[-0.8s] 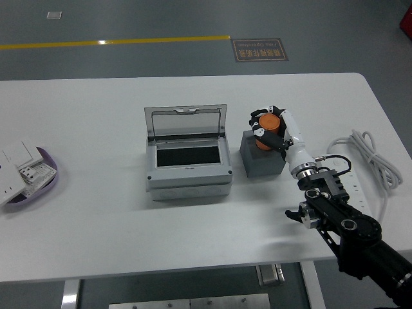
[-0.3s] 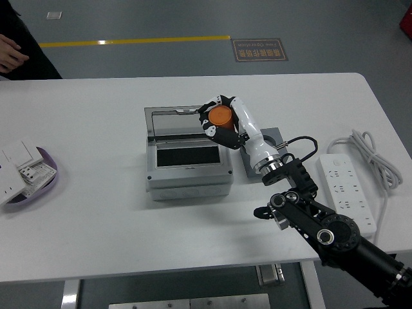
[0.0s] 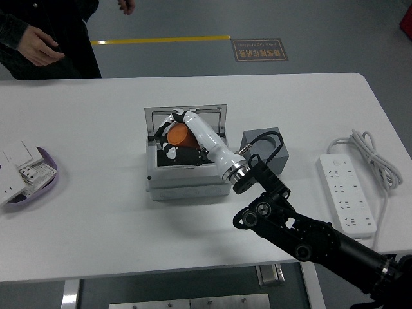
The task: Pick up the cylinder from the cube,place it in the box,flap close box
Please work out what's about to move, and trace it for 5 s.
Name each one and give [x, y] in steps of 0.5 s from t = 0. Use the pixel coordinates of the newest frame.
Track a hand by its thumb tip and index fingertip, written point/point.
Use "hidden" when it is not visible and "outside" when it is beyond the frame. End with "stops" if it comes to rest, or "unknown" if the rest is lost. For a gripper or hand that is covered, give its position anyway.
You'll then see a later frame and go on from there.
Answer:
orange cylinder: [181, 137] [185, 143] [185, 147] [184, 154] [185, 162] stops
transparent hinged box lid: [186, 121] [186, 121] [186, 121] [186, 125] [186, 124] [186, 123] [185, 123] [185, 130] [184, 151] stops
white and black robot hand: [165, 147]/[156, 136] [176, 156]/[167, 145] [178, 160]/[169, 149] [164, 163]/[161, 143] [151, 158]/[156, 129] [168, 125]/[179, 89] [180, 123]/[189, 91] [181, 145]/[182, 115] [178, 163]/[180, 134] [216, 123]/[221, 103] [286, 107]/[282, 83]
human hand on the left: [57, 44]/[64, 56] [133, 97]/[131, 120] [158, 117]/[145, 142] [161, 116]/[145, 144] [162, 114]/[145, 145] [162, 113]/[145, 145] [162, 113]/[145, 145] [164, 116]/[146, 144] [159, 116]/[135, 141] [51, 44]/[45, 66] outside
human hand on the right: [121, 8]/[129, 14] [200, 75]/[214, 88] [209, 117]/[228, 136] [208, 115]/[228, 137] [207, 113]/[228, 139] [207, 112]/[228, 139] [207, 111]/[228, 139] [208, 112]/[232, 135] [212, 116]/[239, 131] [155, 76]/[167, 85] outside

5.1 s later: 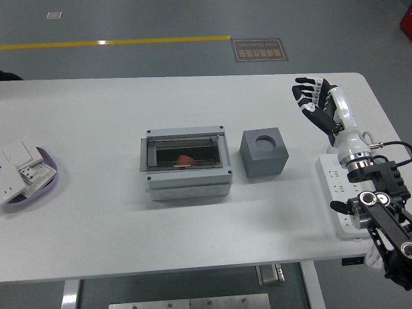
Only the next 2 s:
white and black robot hand: [301, 106]/[295, 80] [321, 111]/[315, 84] [317, 114]/[312, 89] [310, 115]/[304, 90] [302, 113]/[295, 87]

